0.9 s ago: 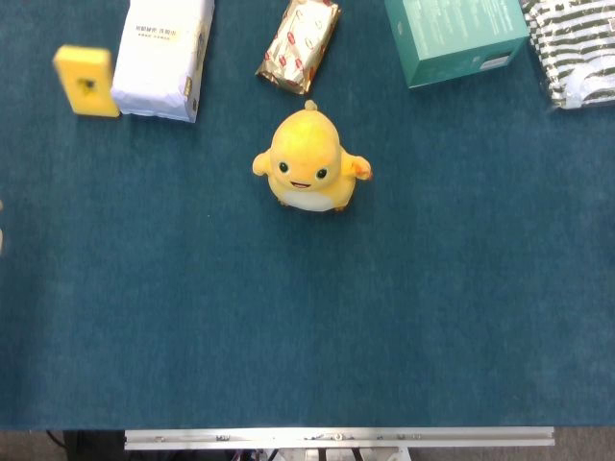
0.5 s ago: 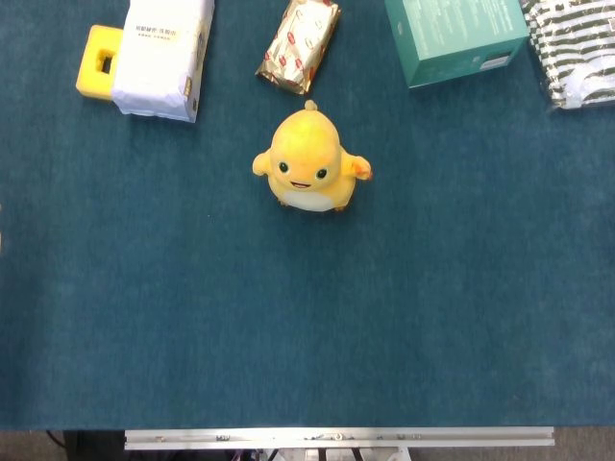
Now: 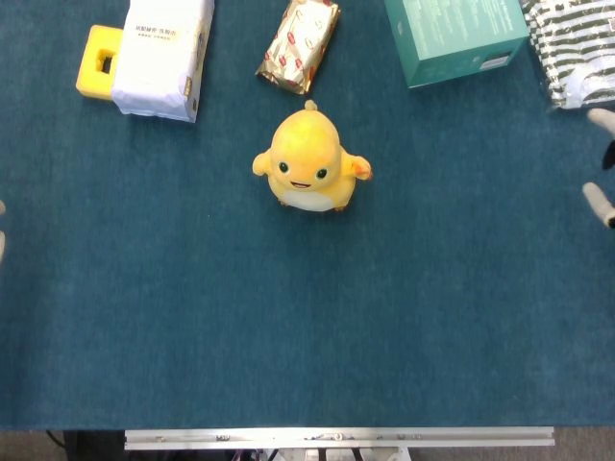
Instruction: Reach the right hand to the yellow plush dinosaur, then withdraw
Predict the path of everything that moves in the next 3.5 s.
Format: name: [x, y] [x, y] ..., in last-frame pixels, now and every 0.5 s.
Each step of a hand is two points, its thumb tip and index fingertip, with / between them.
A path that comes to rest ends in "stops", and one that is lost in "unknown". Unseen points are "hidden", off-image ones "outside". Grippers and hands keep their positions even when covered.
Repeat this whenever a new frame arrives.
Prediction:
right robot hand: [588, 187]/[591, 114] [527, 161]/[488, 114] [433, 179]/[388, 139] [390, 185]/[343, 148] [374, 183]/[327, 146] [375, 183]/[329, 145] [436, 177]/[391, 133] [544, 193]/[539, 114]

